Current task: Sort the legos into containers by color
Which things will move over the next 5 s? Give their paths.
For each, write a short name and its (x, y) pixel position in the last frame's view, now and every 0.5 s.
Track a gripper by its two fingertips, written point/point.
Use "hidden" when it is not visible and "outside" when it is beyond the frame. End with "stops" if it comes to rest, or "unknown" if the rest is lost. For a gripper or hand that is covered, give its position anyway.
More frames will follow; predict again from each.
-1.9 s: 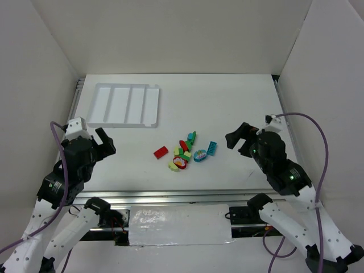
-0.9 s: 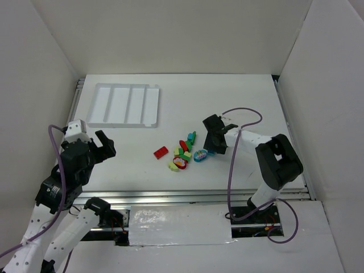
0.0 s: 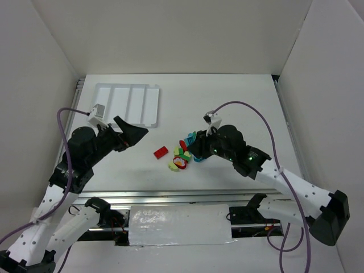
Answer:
teal rectangular brick: (189, 142) (178, 146) (175, 145) (151, 123) hidden (98, 111) (98, 112) hidden hidden hidden hidden
robot's left gripper: (135, 134)/(147, 129) (161, 145)/(170, 140) (171, 148)/(177, 145) (157, 124)/(162, 123) (97, 100)/(102, 98) (95, 107)/(100, 106) (87, 108)/(103, 103) (92, 78)/(112, 71) (108, 130)/(127, 126) (115, 141)/(134, 140) (116, 141)/(135, 140)
robot's right gripper: (187, 148)/(193, 145) (173, 155)/(179, 151) (172, 152)/(178, 148) (175, 151)/(192, 143) (187, 151)/(204, 145) (183, 163)/(198, 157) (180, 166)/(195, 160) (186, 148)/(204, 149) (198, 145)/(215, 153) (193, 150)/(209, 159) (199, 154)/(207, 159)

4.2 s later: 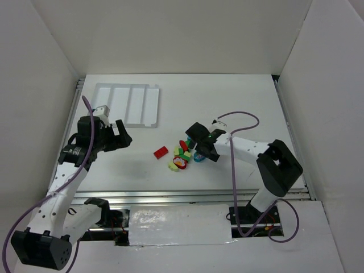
teal oval printed brick: (200, 155) hidden hidden (173, 162) (169, 163) hidden (154, 131) (117, 108) (100, 97) (101, 102) (100, 103)
robot's left gripper: (113, 142)/(131, 139) (116, 141)/(134, 140) (118, 141)/(136, 140) (151, 153)/(162, 149) (167, 156)/(178, 153) (174, 158)/(179, 157) (165, 140)/(173, 140) (103, 96)/(110, 92) (89, 91)/(96, 88) (89, 96)/(102, 91) (90, 81)/(106, 73)
robot's right gripper: (195, 147)/(212, 156) (196, 153)/(208, 160) (199, 155)/(209, 160) (169, 165)/(178, 159) (166, 169)/(173, 159) (169, 163)/(178, 154) (175, 163)/(191, 150) (184, 163)/(199, 152) (183, 170)/(198, 159) (183, 172)/(197, 160) (183, 149)/(202, 149)

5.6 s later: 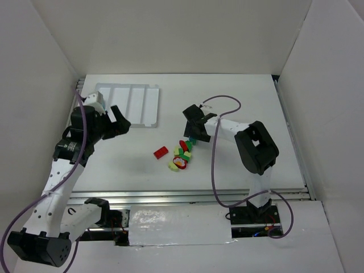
small teal brick: (192, 138) hidden hidden hidden hidden (188, 156) hidden hidden hidden (189, 167) (187, 171)
flat green brick: (195, 140) hidden hidden hidden (190, 150) (185, 153) hidden hidden hidden (191, 161) (190, 165)
robot's left gripper: (111, 127)/(129, 123) (121, 138)/(138, 136) (161, 144)/(171, 141) (181, 157)/(191, 157) (176, 150)/(187, 149) (178, 148)/(189, 146) (184, 151)/(191, 149) (187, 151)/(191, 150) (188, 151)/(192, 152) (191, 159)/(191, 164) (190, 162)/(189, 168)
robot's right gripper: (189, 136)/(203, 140) (194, 139)/(201, 140) (178, 154)/(184, 150) (184, 157)/(189, 152) (186, 153)/(193, 149) (183, 159)/(188, 154) (182, 155)/(188, 150) (180, 156)/(188, 149) (179, 163)/(191, 150) (187, 175)/(190, 160) (190, 176)/(190, 170)

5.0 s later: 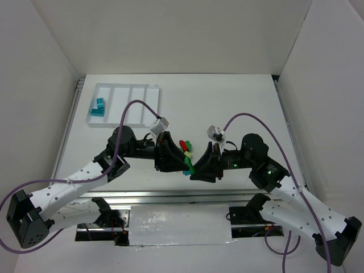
small teal brick: (187, 171) (187, 170) (187, 168) (187, 167) (186, 167) (187, 168) (187, 160) (187, 159) (187, 160) (187, 164) (187, 164)
flat green brick: (190, 165) (190, 164) (190, 162) (190, 160) (189, 160) (189, 160) (191, 157) (191, 156) (191, 156) (192, 163) (191, 162)
robot's left gripper: (190, 162)/(189, 168) (190, 160)/(190, 166) (191, 158)/(191, 164) (190, 157)/(190, 163) (190, 159)/(189, 165) (191, 159)/(191, 165) (190, 154)/(192, 166) (190, 154)/(190, 164) (190, 156)/(190, 162) (189, 158)/(189, 165) (190, 159)/(189, 165)
robot's right gripper: (190, 176)/(190, 170) (189, 175)/(189, 169) (190, 172)/(190, 166) (190, 170)/(191, 164) (189, 172)/(191, 158) (188, 169)/(188, 163) (189, 166)/(189, 160) stops

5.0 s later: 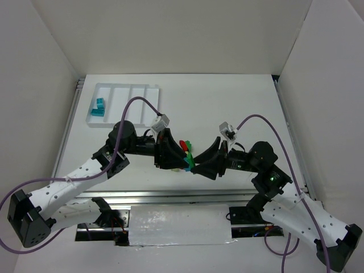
small teal brick: (187, 164) (187, 162) (170, 132) (133, 107) (96, 101) (96, 107) (97, 109) hidden (97, 109) stops
flat green brick: (191, 162) (195, 158) (204, 145) (202, 141) (196, 143) (194, 143) (192, 143) (187, 146) (182, 154) stops
robot's left gripper: (190, 159)/(189, 165) (189, 157)/(188, 163) (178, 135)/(181, 138) (109, 101)/(115, 96) (88, 100)/(94, 95) (87, 109)/(92, 103) (86, 112)/(97, 101) (105, 101)/(118, 89) (169, 133)/(173, 138) (184, 146)/(183, 156) (187, 150)/(187, 155)
robot's right gripper: (191, 168)/(192, 159) (195, 164)/(197, 158) (201, 151)/(204, 147) (201, 145)/(206, 143) (194, 149)/(198, 146) (192, 148)/(197, 146) (190, 148)/(194, 146) (185, 151)/(189, 149) (182, 160)/(183, 156) (184, 162)/(183, 158) (184, 159)/(184, 154)

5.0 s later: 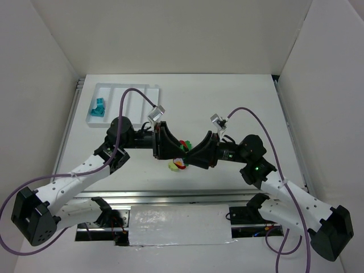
flat green brick: (184, 155) (165, 124) (117, 97) (114, 103) (118, 105) stops
robot's left gripper: (187, 150)/(187, 155) (162, 110)/(167, 112) (112, 95)/(119, 92) (106, 105)/(117, 100) (101, 103)/(117, 94) (132, 129)/(150, 126) (131, 147)/(148, 149) (133, 148)/(150, 152) (136, 147)/(153, 150) (164, 142)/(174, 138) (178, 146)/(184, 144)
robot's right gripper: (184, 159)/(184, 154) (183, 158)/(189, 149) (186, 161)/(195, 153) (186, 162)/(195, 155) (184, 151)/(198, 151) (186, 146)/(197, 147) (180, 145)/(192, 144) (182, 147)/(193, 145) (186, 144)/(195, 143) (177, 150)/(186, 146) (177, 150)/(186, 145)

